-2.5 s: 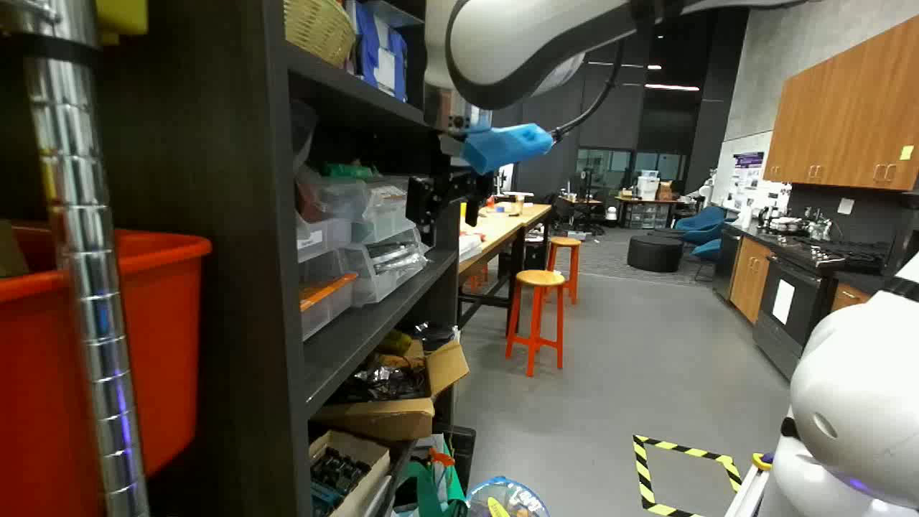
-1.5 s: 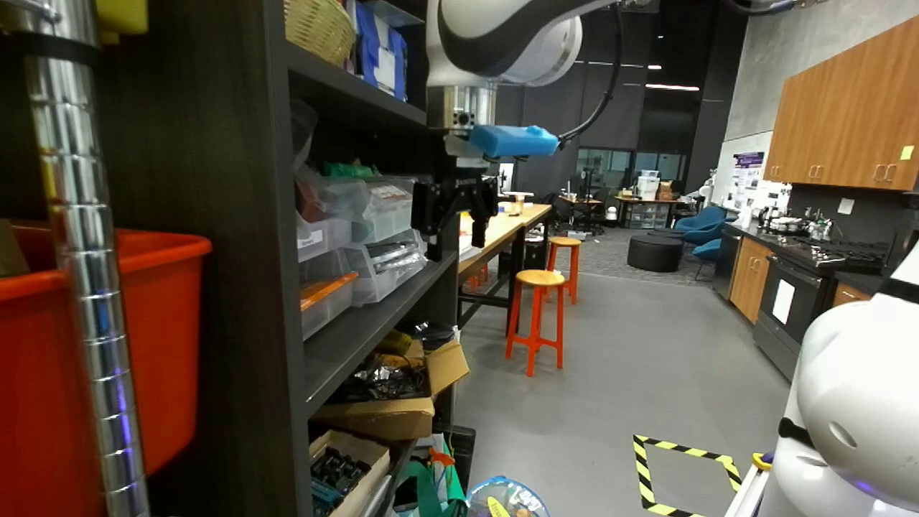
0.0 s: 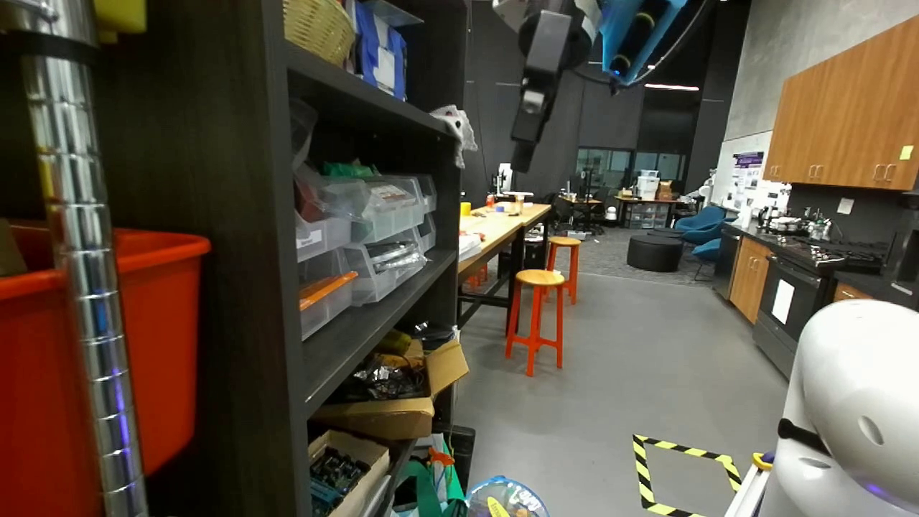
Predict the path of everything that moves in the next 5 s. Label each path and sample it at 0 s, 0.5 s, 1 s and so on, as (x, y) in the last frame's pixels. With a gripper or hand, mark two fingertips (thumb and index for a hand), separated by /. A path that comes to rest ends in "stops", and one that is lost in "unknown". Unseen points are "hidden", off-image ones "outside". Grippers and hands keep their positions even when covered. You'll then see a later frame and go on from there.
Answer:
gripper: (515, 175)/(518, 149) (463, 161)/(444, 145) (433, 137)/(403, 120) (393, 75)/(343, 39) (356, 59)/(301, 12) (354, 46)/outside (354, 46)/outside (380, 63)/(332, 25) (421, 78)/(380, 51) (404, 10)/outside outside

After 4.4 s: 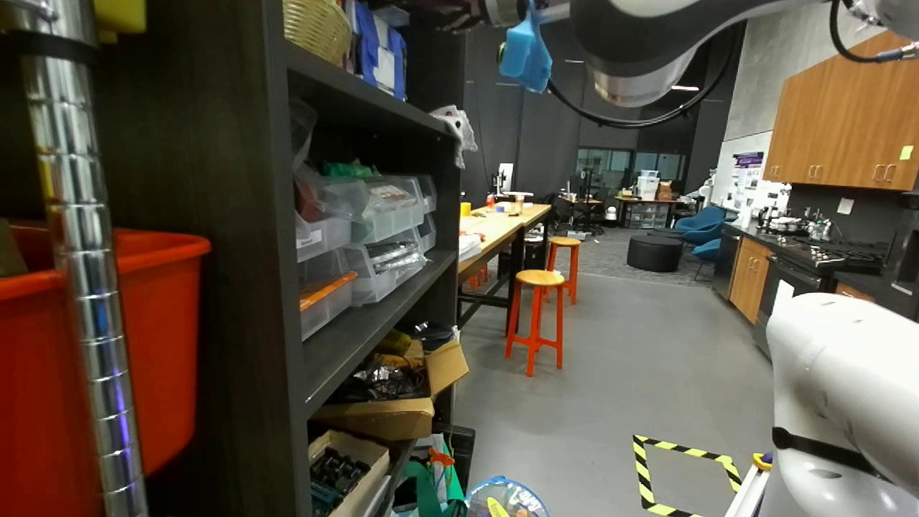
gripper: (407, 27)/(368, 5) outside outside outside (370, 7)/outside (362, 0)/outside outside (334, 5)/outside outside outside outside

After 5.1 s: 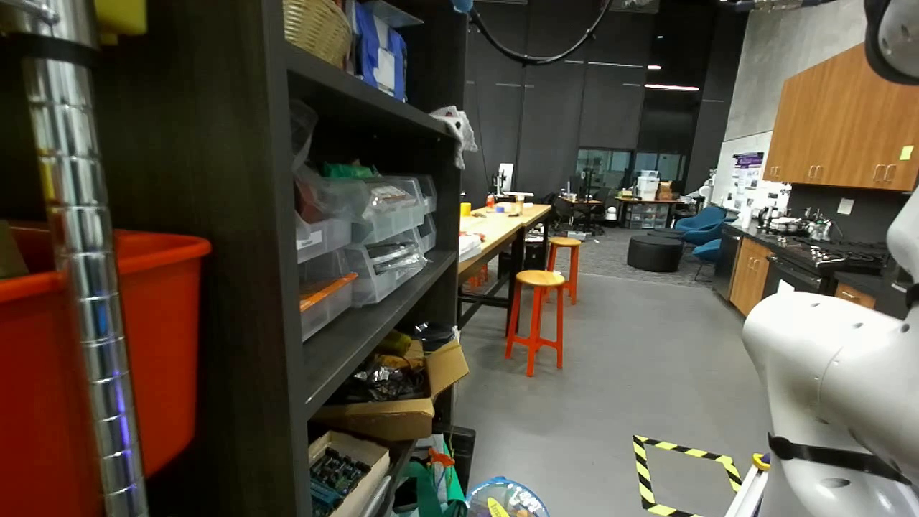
green block: hidden hidden (375, 4) (375, 20) (373, 43) (370, 58) (369, 63) stops
gripper: outside outside outside (390, 18)/(375, 1) (381, 44)/(366, 29) (377, 57)/(362, 44) (377, 60)/(361, 47) (376, 68)/(360, 56) (386, 73)/(357, 51) (392, 69)/(357, 41) (384, 28)/outside

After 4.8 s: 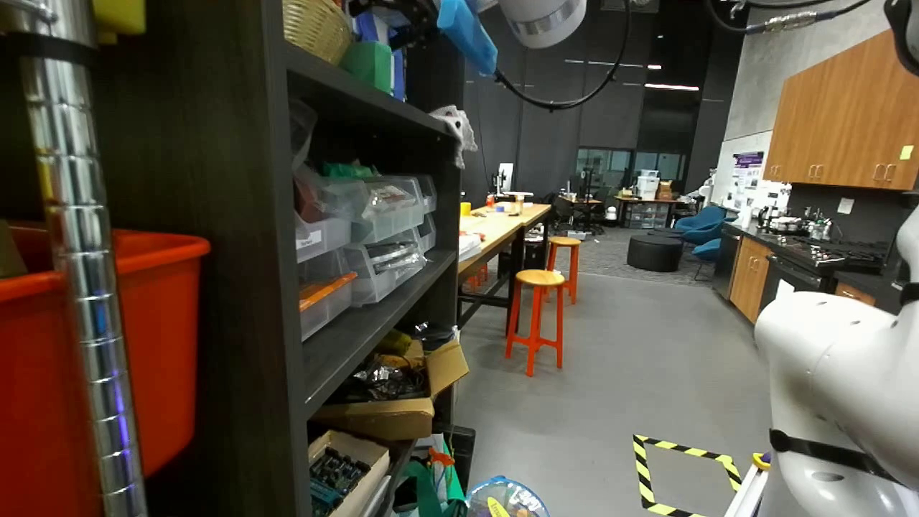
gripper: (388, 46)/(351, 14) (378, 33)/outside (374, 39)/outside (374, 33)/outside outside (344, 8)/outside (341, 23)/outside (336, 42)/(300, 12) (321, 35)/(303, 22) (320, 34)/(303, 21) (318, 13)/outside

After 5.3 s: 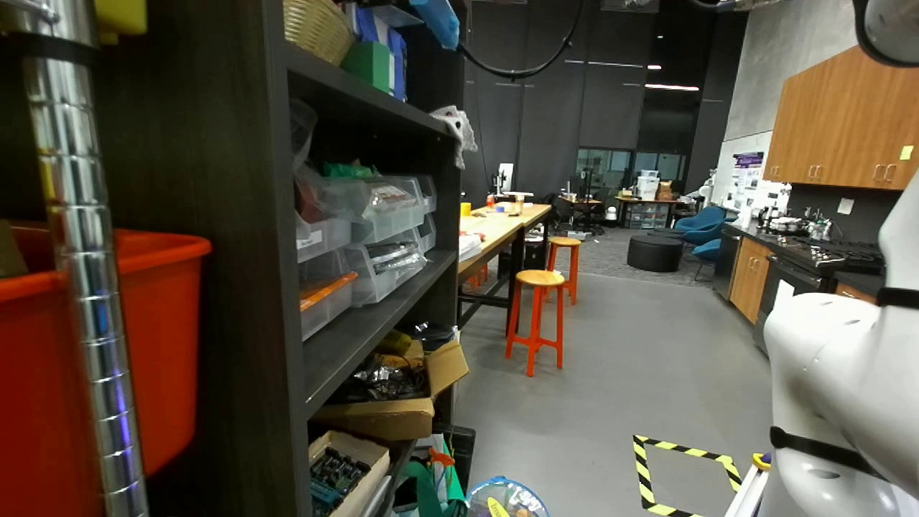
red block: hidden hidden (348, 1) (352, 8) (357, 20) (360, 31) stops
passer-by's left hand: outside outside outside outside (800, 261)/(793, 270) (660, 215)/(654, 222) outside outside outside outside outside
gripper: (321, 1)/outside outside outside (357, 2)/outside (360, 13)/(344, 6) (364, 30)/(348, 25) (364, 35)/(348, 29) (375, 37)/(344, 25) (382, 25)/(347, 10) outside (466, 36)/(434, 23)

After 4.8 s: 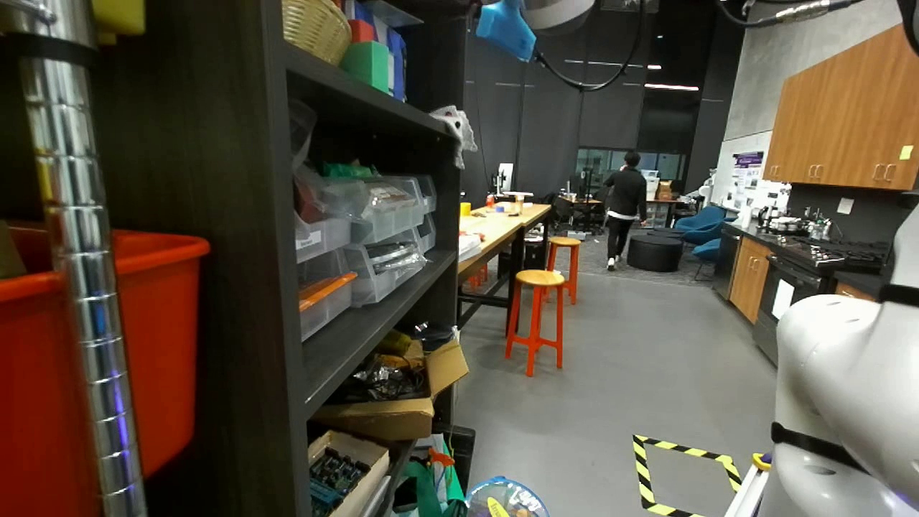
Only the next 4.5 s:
gripper: (446, 17)/outside (485, 57)/(453, 51) (485, 66)/(453, 61) (484, 78)/(453, 73) (485, 137)/(455, 126) (478, 127)/(453, 103) (450, 84)/(428, 46) (444, 87)/(423, 47) (429, 75)/(415, 21) (412, 23)/outside

